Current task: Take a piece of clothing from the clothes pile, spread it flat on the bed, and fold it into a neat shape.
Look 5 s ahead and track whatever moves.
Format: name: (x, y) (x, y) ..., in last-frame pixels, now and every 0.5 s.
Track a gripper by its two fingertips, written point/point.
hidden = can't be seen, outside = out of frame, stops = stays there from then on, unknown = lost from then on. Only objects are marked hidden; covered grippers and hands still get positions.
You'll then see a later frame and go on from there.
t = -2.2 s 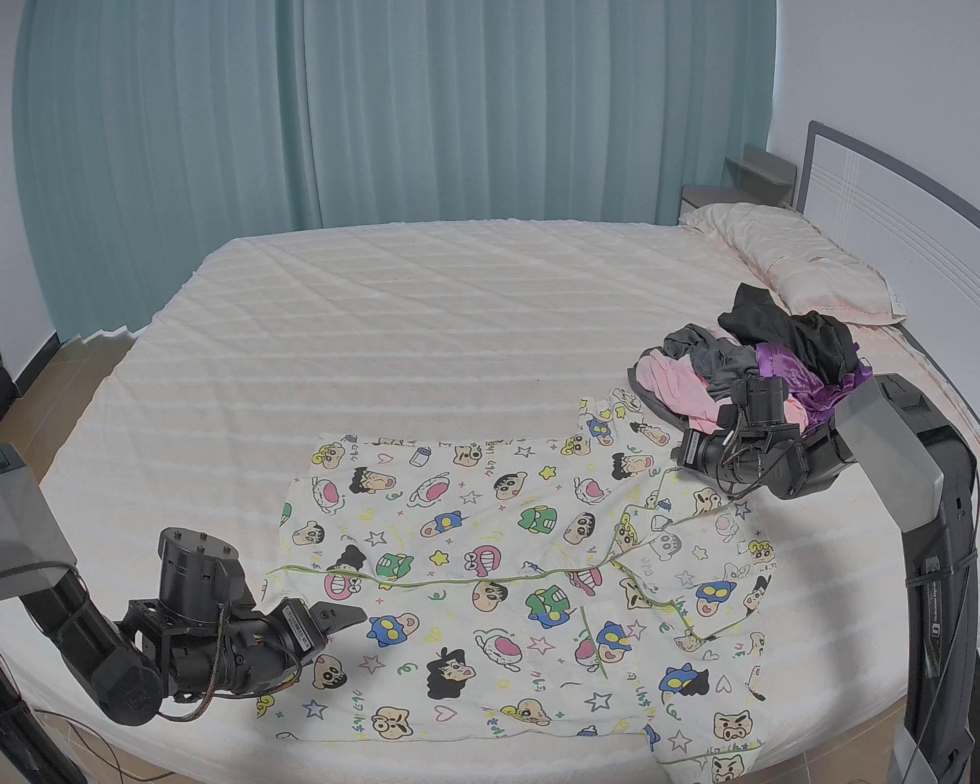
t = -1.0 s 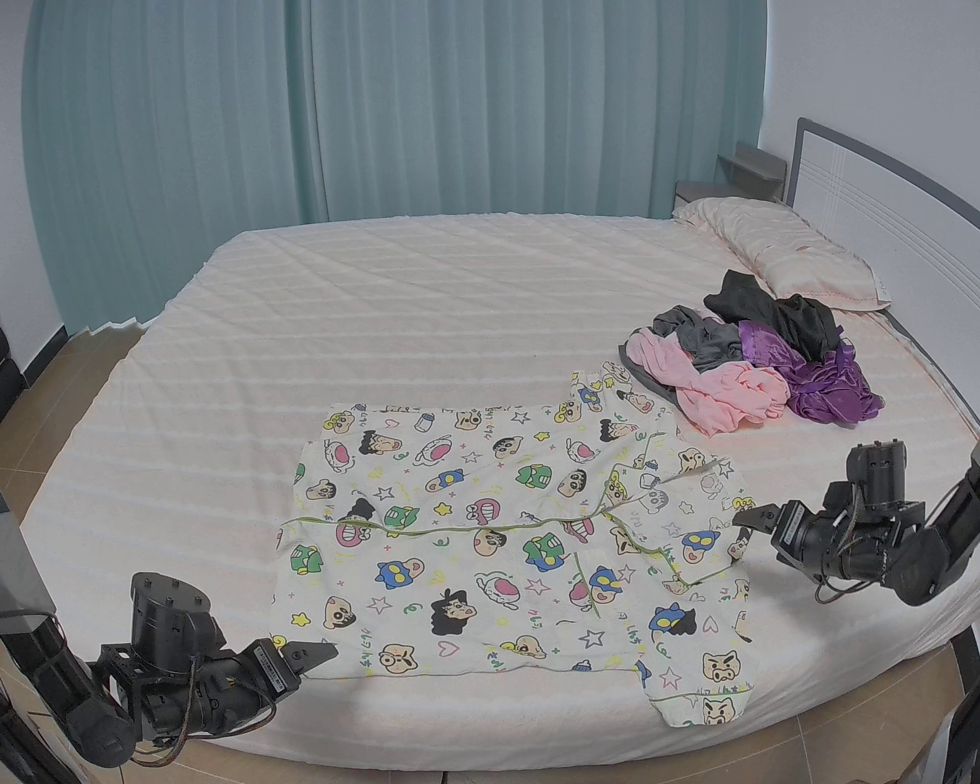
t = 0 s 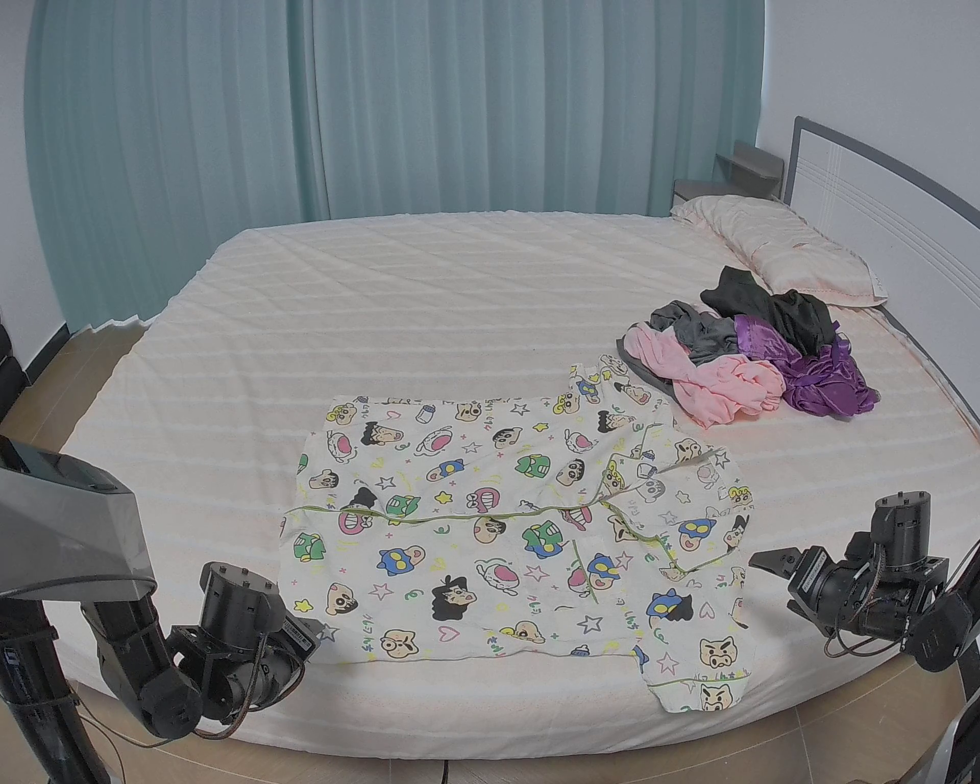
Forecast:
robot's left gripper: (289, 661)/(318, 627) (289, 660)/(292, 658) (285, 671)/(288, 669) (278, 670)/(280, 668) stops
robot's right gripper: (754, 560)/(790, 602) (752, 578)/(791, 617) (728, 586)/(772, 617) (708, 563)/(739, 581) (725, 516)/(727, 518) (710, 508)/(752, 538) (734, 549)/(776, 579) (698, 627)/(749, 638) (691, 640)/(743, 647) (709, 646)/(723, 648) (735, 659)/(738, 660)

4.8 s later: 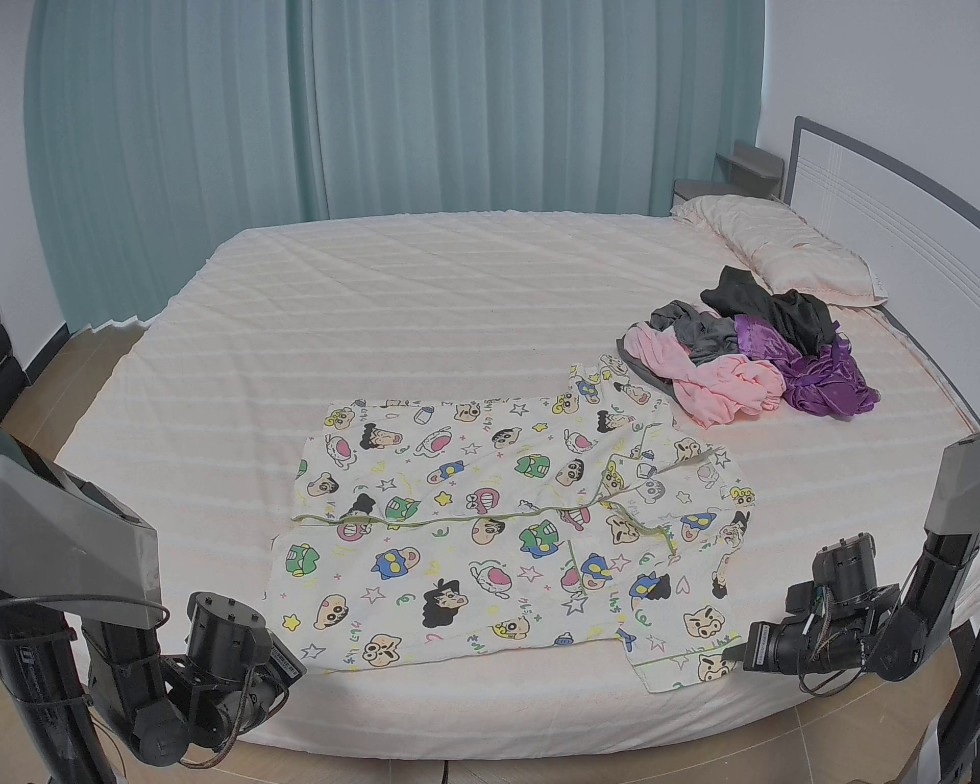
white cartoon-print shirt: (519, 527) (521, 531) (519, 525) (520, 555) (520, 573) (517, 585) (515, 575) (514, 559) (513, 544) (513, 535) (514, 532)
robot's left gripper: (281, 663)/(284, 660) (265, 654)/(269, 652) (245, 617)/(248, 615) (256, 673)/(260, 672) (259, 713)/(263, 713) (254, 730)/(259, 731) (256, 683)/(261, 683) (258, 620)/(262, 618) (266, 574)/(270, 572) (280, 550)/(283, 548) (290, 542)/(294, 540)
robot's right gripper: (725, 653)/(729, 653) (751, 674)/(754, 674) (780, 651)/(783, 651) (783, 699)/(786, 698) (779, 726)/(782, 725) (770, 740)/(773, 739) (768, 681)/(771, 680) (766, 613)/(769, 613) (736, 561)/(740, 562) (726, 522)/(729, 524) (712, 506)/(715, 508)

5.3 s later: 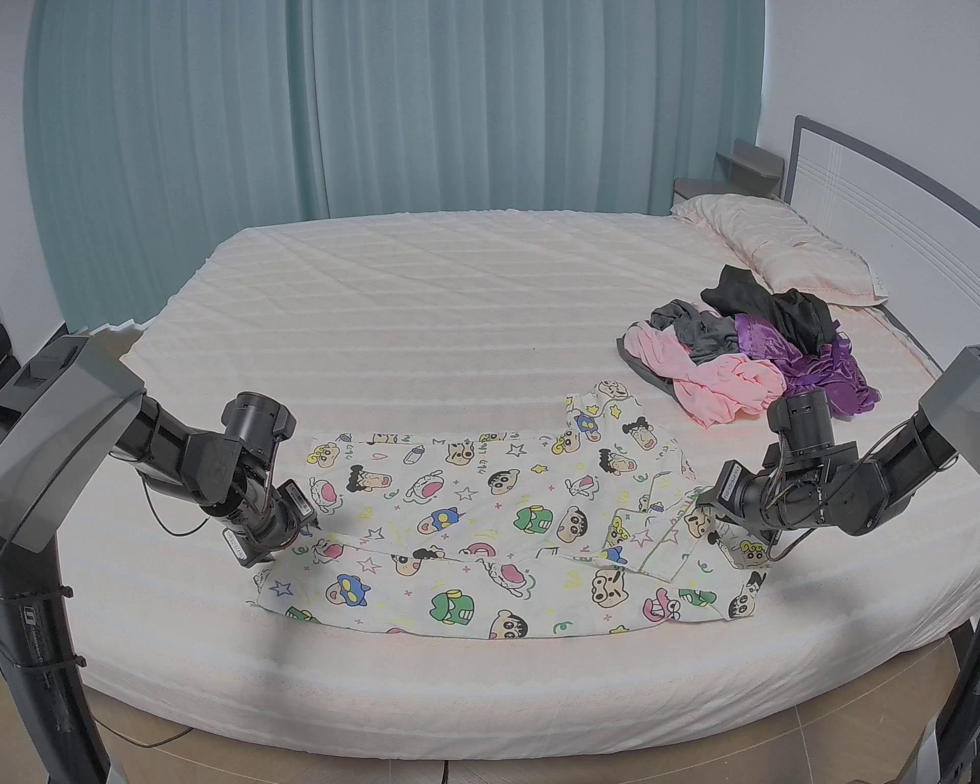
robot's left gripper: (270, 556)/(313, 524) (236, 579)/(288, 531) (227, 612)/(274, 559) (230, 616)/(277, 563) (230, 619)/(278, 567) (231, 621)/(278, 568) (233, 624)/(282, 572) (234, 625)/(282, 573) (232, 623)/(281, 571) (225, 597)/(286, 579) (243, 575)/(301, 577)
robot's right gripper: (699, 500)/(719, 515) (713, 476)/(755, 533) (688, 495)/(729, 551) (684, 517)/(712, 549) (705, 519)/(708, 522) (721, 522)/(723, 524) (729, 552)/(733, 555) (714, 595)/(738, 608) (685, 575)/(750, 612) (686, 565)/(747, 605) (683, 567)/(744, 607)

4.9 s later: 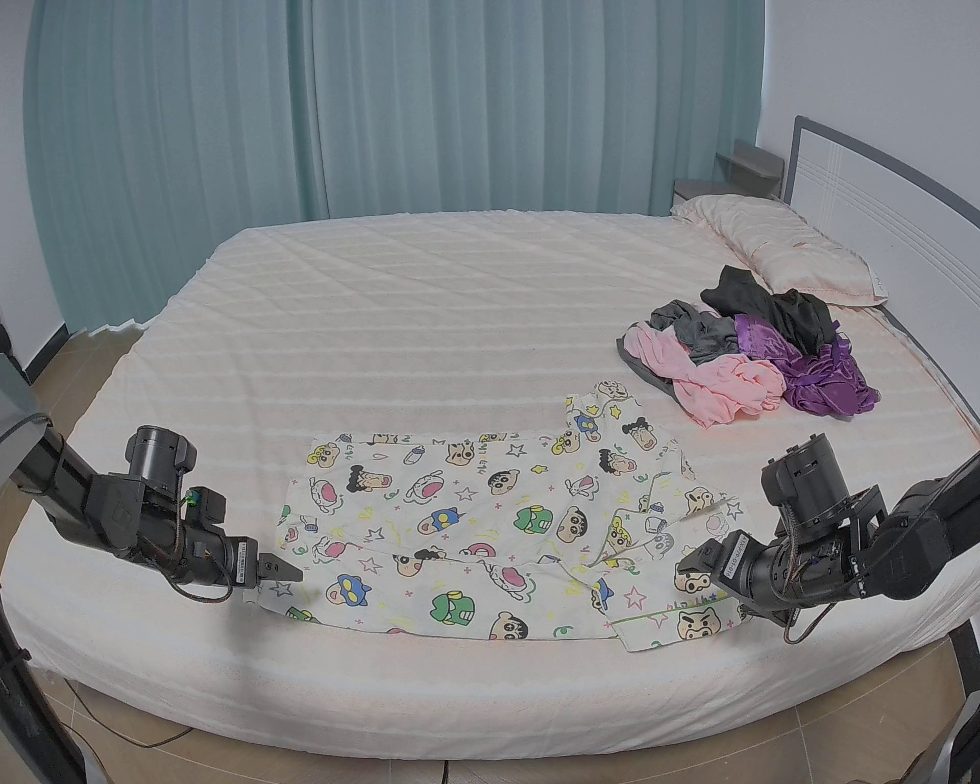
robot's left gripper: (241, 575)/(299, 577) (268, 588)/(272, 588) (254, 610)/(258, 611) (217, 592)/(278, 601) (252, 551)/(309, 551) (275, 555)/(310, 554) (284, 554)/(288, 554) (285, 553)/(288, 553) (280, 553)/(283, 553) (270, 561)/(274, 561) (243, 601)/(247, 602)
robot's right gripper: (683, 567)/(745, 606) (682, 569)/(744, 608) (684, 572)/(746, 611) (687, 572)/(749, 610) (692, 575)/(755, 608) (698, 574)/(761, 606) (695, 562)/(758, 577) (679, 562)/(731, 560) (691, 575)/(703, 575) (707, 565)/(709, 565) (721, 569)/(723, 568)

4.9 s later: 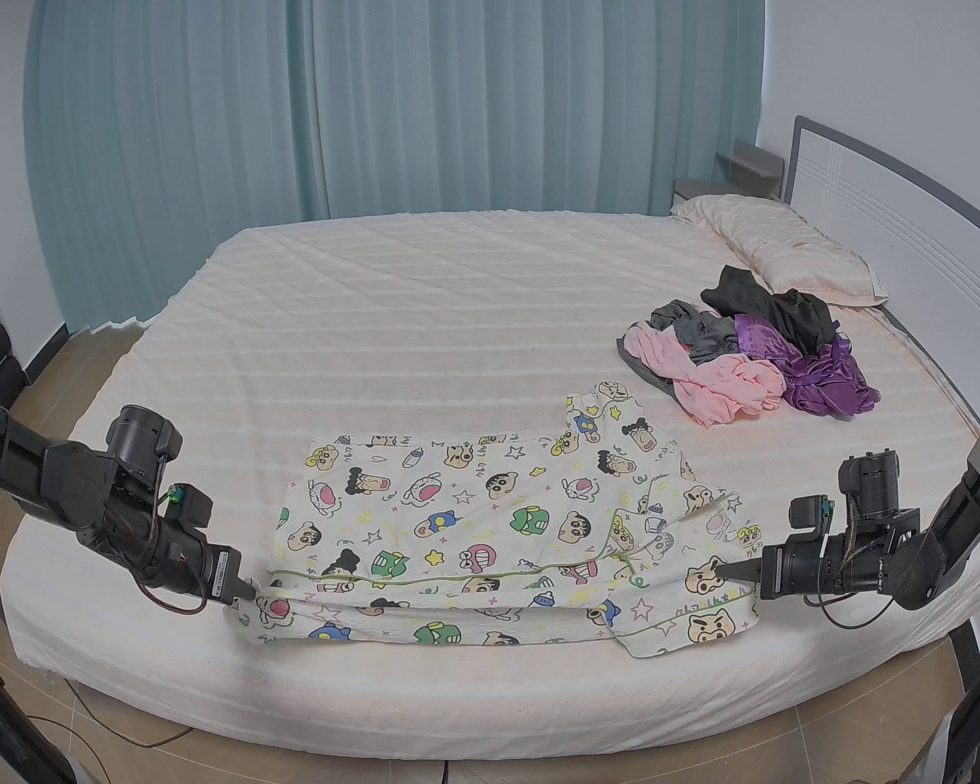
robot's left gripper: (247, 595)/(251, 595) (257, 571)/(261, 572) (284, 551)/(287, 550) (268, 552)/(322, 540) (254, 546)/(314, 530) (228, 533)/(284, 506) (219, 555)/(275, 522) (226, 555)/(279, 516) (258, 559)/(310, 513) (266, 566)/(317, 519) (268, 567)/(318, 519)
robot's right gripper: (720, 569)/(722, 568) (719, 554)/(721, 553) (704, 535)/(706, 535) (683, 523)/(701, 525) (687, 494)/(734, 509) (671, 493)/(718, 520) (664, 522)/(710, 549) (677, 520)/(720, 548) (618, 500)/(668, 523) (590, 504)/(643, 529) (531, 535)/(589, 555)

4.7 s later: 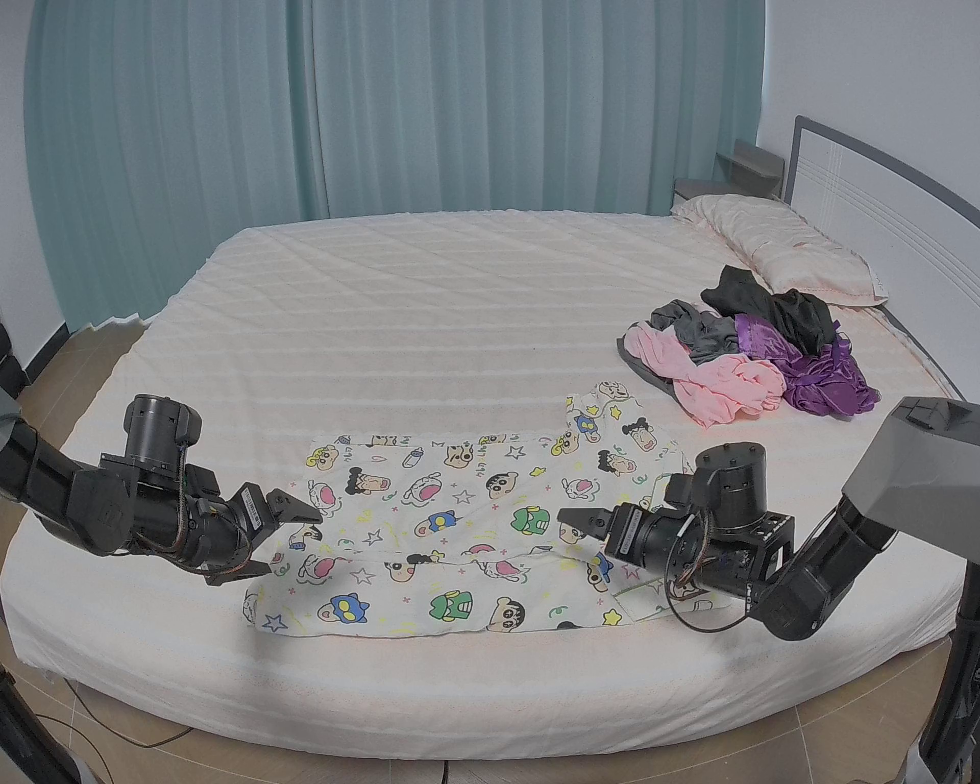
white cartoon-print shirt: (510, 525) (510, 525) (510, 525) (510, 545) (511, 574) (534, 578) (544, 582) stops
robot's left gripper: (267, 567)/(318, 519) (268, 569)/(318, 521) (268, 570)/(318, 520) (271, 568)/(318, 513) (278, 559)/(323, 506) (276, 565)/(321, 513) (289, 508)/(338, 465) (309, 472)/(362, 444) (316, 489)/(368, 463) (320, 499)/(373, 472) (327, 494)/(378, 466)
robot's right gripper: (564, 513)/(619, 537) (525, 535)/(582, 555) (531, 520)/(586, 541) (636, 514)/(690, 540) (660, 516)/(711, 548) (670, 512)/(720, 545) (670, 511)/(720, 543) (671, 517)/(722, 548) stops

